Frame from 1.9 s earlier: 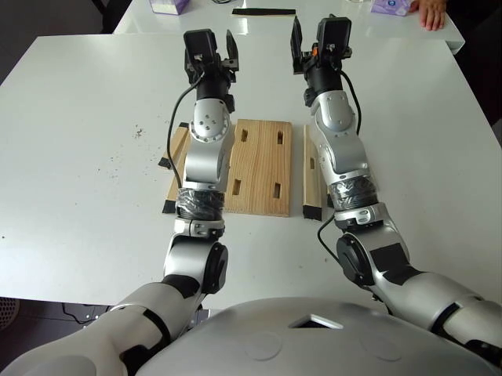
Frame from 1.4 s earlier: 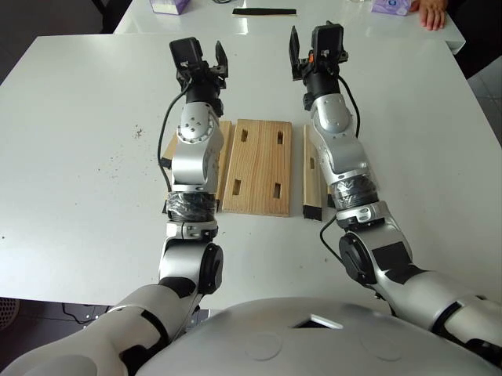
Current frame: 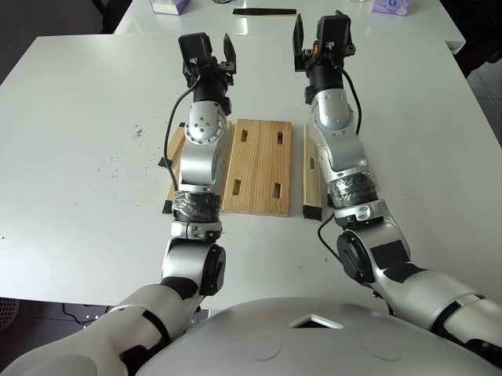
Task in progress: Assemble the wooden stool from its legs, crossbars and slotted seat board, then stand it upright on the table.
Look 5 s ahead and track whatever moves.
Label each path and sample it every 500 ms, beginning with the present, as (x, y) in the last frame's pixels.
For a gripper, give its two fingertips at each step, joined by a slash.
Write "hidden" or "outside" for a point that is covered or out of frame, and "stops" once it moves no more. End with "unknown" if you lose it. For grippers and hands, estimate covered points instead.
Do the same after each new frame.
short wooden crossbar with two black ends: (175, 145) hidden (175, 145) (175, 145) (177, 146) hidden (242, 8) (263, 17) (275, 34) (281, 46) (323, 54)
left gripper: (187, 37)/(227, 33) (176, 49)/(213, 50) (156, 119)/(180, 128) (159, 152)/(178, 160) (157, 129)/(169, 133) (115, 0)/(136, 1) (212, 21)/(226, 28) (245, 44)/(257, 55) (250, 64)/(262, 76) (253, 73)/(264, 88) (242, 103)/(255, 114)
right gripper: (299, 13)/(338, 10) (292, 23)/(330, 19) (277, 39)/(312, 32) (276, 46)/(312, 39) (276, 42)/(311, 35) (272, 16)/(304, 15) (281, 0)/(299, 0) (284, 0)/(298, 0) (284, 0)/(296, 0) (286, 0)/(296, 0) (316, 29)/(322, 17)

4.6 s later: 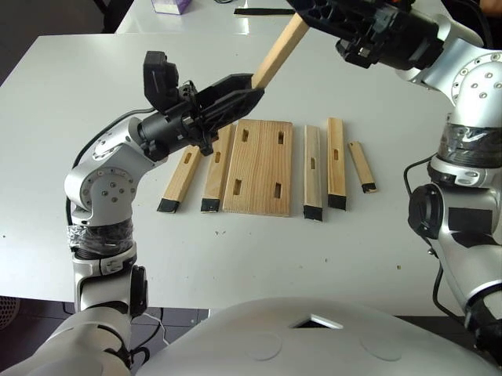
short wooden crossbar with two black ends: (282, 49) (333, 55) (338, 86) (344, 117) (347, 137) (349, 136) stops
left gripper: (254, 74)/(264, 90) (238, 110)/(253, 120) (238, 92)/(255, 95) (238, 73)/(257, 70) (237, 62)/(259, 55) (238, 63)/(259, 56) (239, 65)/(260, 58) (238, 66)/(259, 59) (238, 67)/(259, 60) (236, 67)/(258, 60) (225, 63)/(245, 54)
right gripper: (286, 0)/(296, 0) (323, 37)/(329, 21) (327, 74)/(331, 59) (330, 110)/(333, 97) (333, 133)/(335, 120) (334, 131)/(337, 119) (328, 121)/(333, 109) (313, 104)/(322, 88) (297, 86)/(311, 67) (311, 88)/(326, 72) (373, 102)/(395, 94)

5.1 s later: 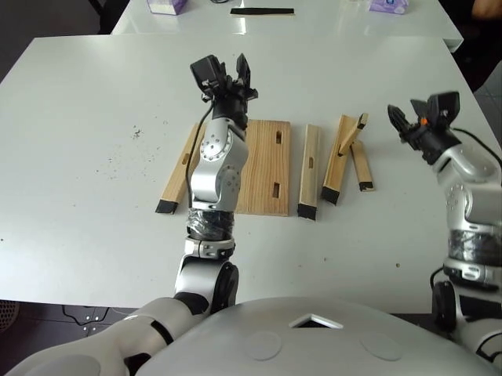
short wooden crossbar with one black end: (362, 166) (362, 166) (359, 165) hidden hidden (284, 62) (285, 100) (280, 99) (200, 116) (162, 132) (194, 105)
slotted wooden leg with black tip: (185, 167) (185, 167) (185, 167) (185, 167) (185, 167) (185, 167) (185, 167) (185, 167) (185, 167) (173, 164) (173, 164)
left gripper: (222, 62)/(242, 52) (210, 54)/(231, 44) (213, 53)/(235, 43) (227, 42)/(247, 28) (241, 28)/(259, 16) (256, 31)/(269, 30) (267, 59)/(273, 69) (263, 55)/(267, 63) (198, 90)/(206, 105) (166, 112)/(173, 125) (188, 77)/(195, 91)
right gripper: (388, 105)/(411, 99) (352, 179)/(372, 172) (355, 179)/(369, 175) (356, 67)/(372, 66) (339, 36)/(352, 29) (314, 105)/(319, 89) (318, 136)/(321, 119) (314, 132)/(312, 116) (317, 108)/(322, 92) (336, 79)/(346, 67) (345, 54)/(356, 42)

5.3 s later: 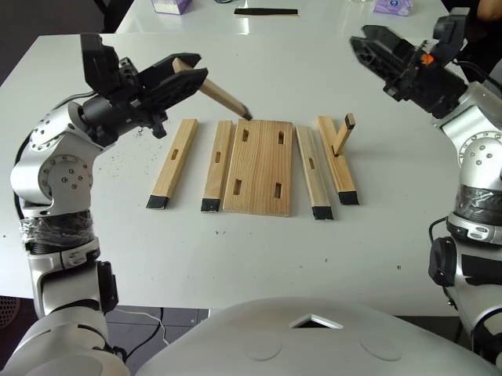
short wooden crossbar with two black ends: (344, 135) (344, 135) (344, 135) (344, 135) (344, 135) (344, 135) (344, 135) (343, 135) (342, 135) (351, 121) (359, 61)
short wooden crossbar with one black end: (213, 89) (254, 105) (266, 111) (276, 96) (343, 36) (376, 121) (371, 152) (368, 160) stops
slotted wooden leg with black tip: (337, 160) (337, 160) (337, 160) (337, 160) (337, 160) (337, 160) (337, 160) (337, 160) (335, 159) (337, 145) (329, 88)
left gripper: (201, 56)/(209, 70) (249, 67)/(253, 87) (263, 75)/(267, 94) (265, 74)/(270, 94) (243, 81)/(256, 97) (138, 77)/(155, 72) (119, 83)/(135, 74) (124, 90)/(139, 81) (130, 88)/(146, 79) (133, 83)/(149, 74) (160, 46)/(176, 41)
right gripper: (350, 38)/(362, 27) (289, 114)/(289, 85) (278, 142)/(281, 114) (286, 131)/(296, 108) (344, 76)/(359, 63) (371, 141)/(388, 135) (358, 156)/(378, 146) (345, 154)/(369, 141) (335, 169)/(358, 159) (332, 165)/(354, 159) (329, 118)/(348, 114)

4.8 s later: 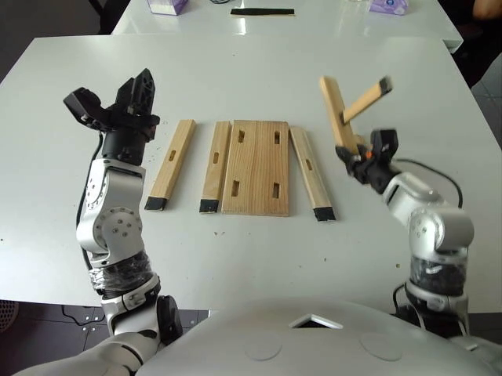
short wooden crossbar with two black ends: (366, 100) (347, 2) (341, 27) (340, 41) (317, 57) (268, 82) (254, 131) (259, 147) (262, 146) (267, 149) (268, 158)
slotted wooden leg with black tip: (340, 124) (311, 35) (278, 70) (261, 79) (241, 87) (207, 94) (198, 130) (204, 144) (208, 143) (213, 148) (216, 155)
wooden seat board with four slots: (257, 168) (257, 168) (257, 168) (257, 168) (257, 168) (257, 168) (257, 168) (257, 168) (261, 165) (268, 165) (267, 165)
left gripper: (133, 77)/(147, 68) (200, 0)/(219, 0) (244, 16)/(259, 13) (262, 36)/(269, 41) (251, 47)/(257, 57) (219, 64)/(229, 83) (214, 108)/(220, 134) (222, 125)/(226, 151) (226, 124)/(229, 149) (230, 129)/(233, 153) (234, 139)/(235, 163)
right gripper: (336, 146)/(357, 144) (318, 74)/(335, 69) (307, 125)/(318, 106) (303, 143)/(313, 121) (303, 142)/(313, 121) (310, 123)/(319, 107) (314, 121)/(325, 107) (313, 123)/(324, 109) (311, 125)/(322, 110) (311, 126)/(322, 113) (310, 134)/(321, 121)

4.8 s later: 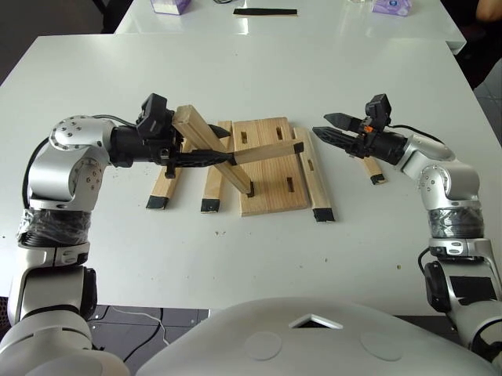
short wooden crossbar with two black ends: (267, 152) (269, 167) stops
slotted wooden leg with black tip: (173, 164) (173, 164) (173, 164) (173, 164) (173, 164) (174, 163) (158, 103) (200, 55) (249, 24) (263, 38) (274, 43)
slotted wooden leg with black tip: (214, 150) (218, 161) stops
left gripper: (231, 133)/(233, 157) (237, 149)/(238, 173) (225, 149)/(231, 184) (175, 149)/(187, 175) (156, 162)/(177, 170) (158, 175)/(180, 178) (142, 127)/(166, 128) (169, 89)/(193, 102) (203, 67)/(226, 92) (214, 78)/(234, 105) (223, 81)/(242, 109)
right gripper: (312, 129)/(323, 116) (306, 142)/(318, 129) (305, 142)/(319, 132) (314, 145)/(328, 137) (317, 143)/(333, 136) (317, 141)/(333, 136) (349, 91)/(370, 89) (333, 42)/(352, 38) (311, 3)/(327, 0) (320, 0)/(335, 0) (296, 0)/(317, 0)

